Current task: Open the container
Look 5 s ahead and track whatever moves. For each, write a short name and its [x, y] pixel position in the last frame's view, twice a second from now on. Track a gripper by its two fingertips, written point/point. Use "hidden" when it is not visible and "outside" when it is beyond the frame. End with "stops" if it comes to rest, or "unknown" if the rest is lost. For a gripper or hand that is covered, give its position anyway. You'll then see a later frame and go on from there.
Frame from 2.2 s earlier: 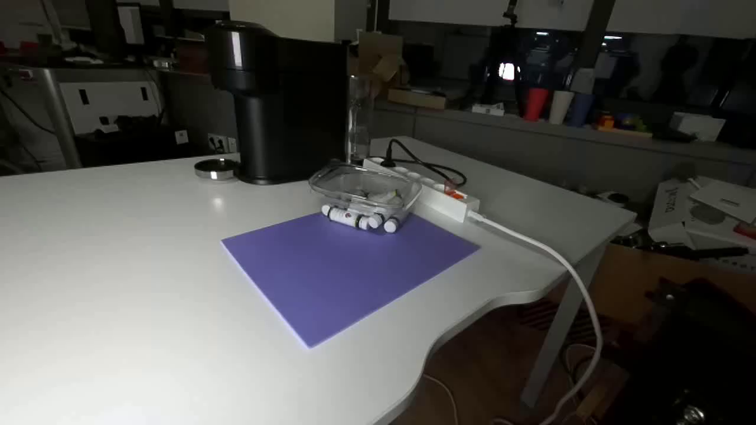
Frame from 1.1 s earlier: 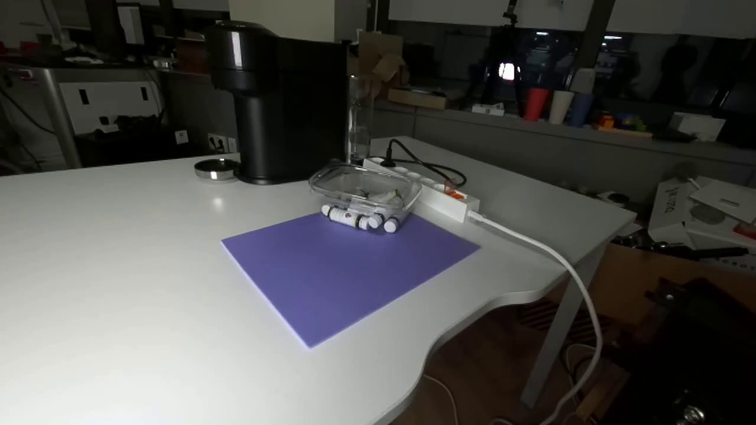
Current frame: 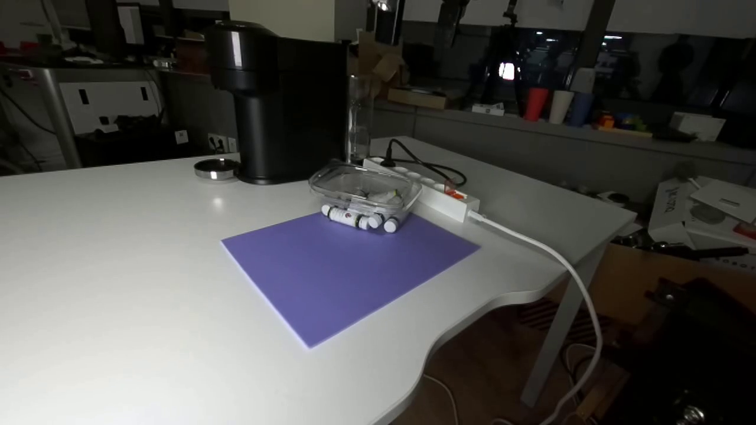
black robot gripper: [384, 44]/[444, 47] [433, 57]/[476, 58] [453, 71]/[487, 72] [433, 89]/[468, 89] [404, 105]/[438, 102] [374, 116]/[404, 112] [374, 132]/[402, 126] [376, 149]/[403, 142] [386, 166]/[401, 158] [385, 172]/[397, 164] [382, 177]/[393, 168]

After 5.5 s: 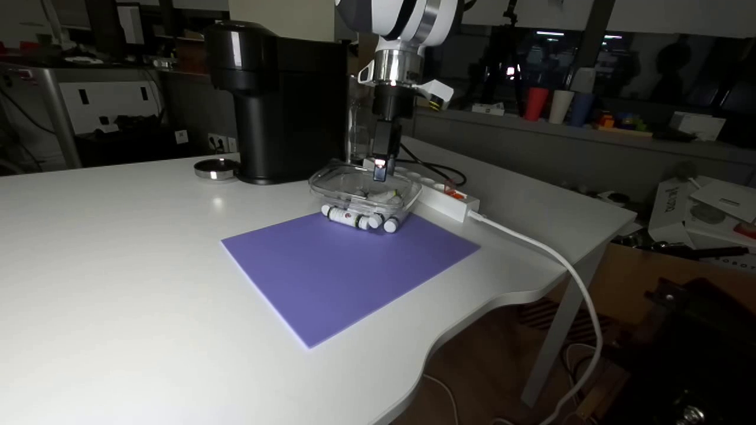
black robot gripper: [379, 181]/[389, 172] [373, 174]/[383, 166] [367, 168]/[377, 159] [353, 164]/[364, 157] [343, 162]/[357, 156] [342, 165]/[357, 159] [339, 171]/[353, 164] [333, 177]/[348, 169] [327, 175]/[344, 168] [320, 173]/[338, 166] [318, 167]/[335, 161]

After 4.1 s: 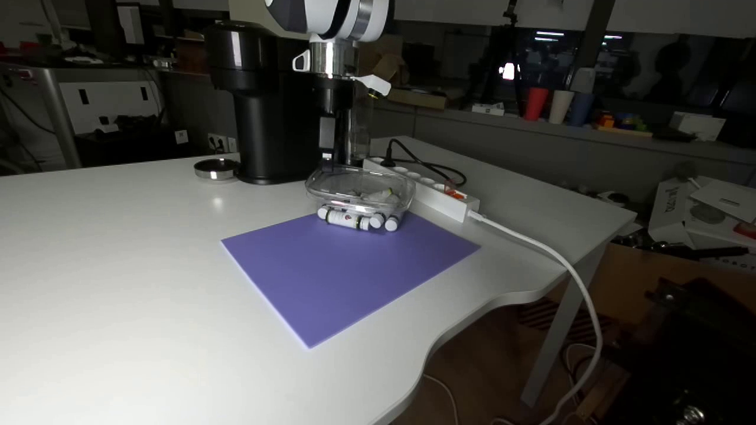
clear plastic lid: [360, 188] [360, 187] [357, 182] [355, 170] [353, 160] [353, 160] [351, 160] [343, 168] [350, 175] [347, 208] [334, 261]
black robot gripper: [326, 174]/[343, 166] [319, 172]/[337, 166] [318, 165]/[334, 159] [320, 149]/[335, 145] [321, 135]/[336, 134] [323, 141]/[343, 138] [321, 150]/[344, 145] [302, 179]/[317, 170] [301, 194]/[316, 182] [314, 203]/[334, 182] [339, 205]/[369, 169]

